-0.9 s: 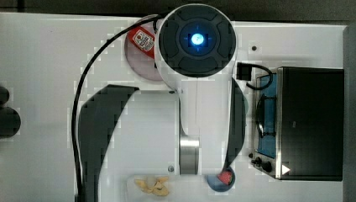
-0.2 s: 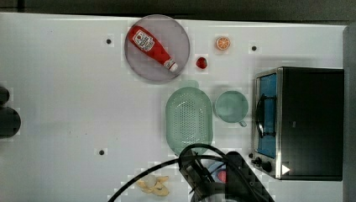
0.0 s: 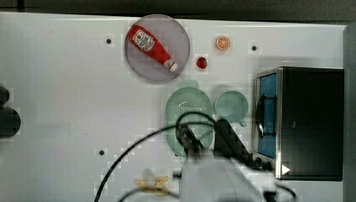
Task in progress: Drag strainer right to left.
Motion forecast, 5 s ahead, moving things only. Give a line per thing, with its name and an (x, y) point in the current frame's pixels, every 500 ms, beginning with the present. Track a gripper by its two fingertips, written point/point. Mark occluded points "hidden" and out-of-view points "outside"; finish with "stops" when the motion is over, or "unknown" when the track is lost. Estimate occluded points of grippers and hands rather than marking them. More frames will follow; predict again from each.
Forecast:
green oval strainer: (189, 122) (189, 122) (189, 122) (179, 124) (172, 125) (163, 125) (143, 125) (122, 122) (104, 120) (87, 118) (76, 121)
gripper: (209, 171)/(188, 137) (195, 157)/(185, 132) (190, 134)/(185, 110) (175, 125)/(173, 103) (166, 135)/(162, 113) (150, 138)/(149, 116) (124, 133)/(124, 111) (107, 134)/(107, 112) (84, 131)/(85, 108) (72, 125)/(73, 102) (63, 132)/(65, 109)

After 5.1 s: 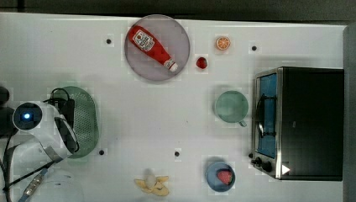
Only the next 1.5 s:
gripper: (62, 133)/(64, 110) (75, 136)/(71, 112) (118, 95)/(102, 64) (277, 115)/(262, 75)

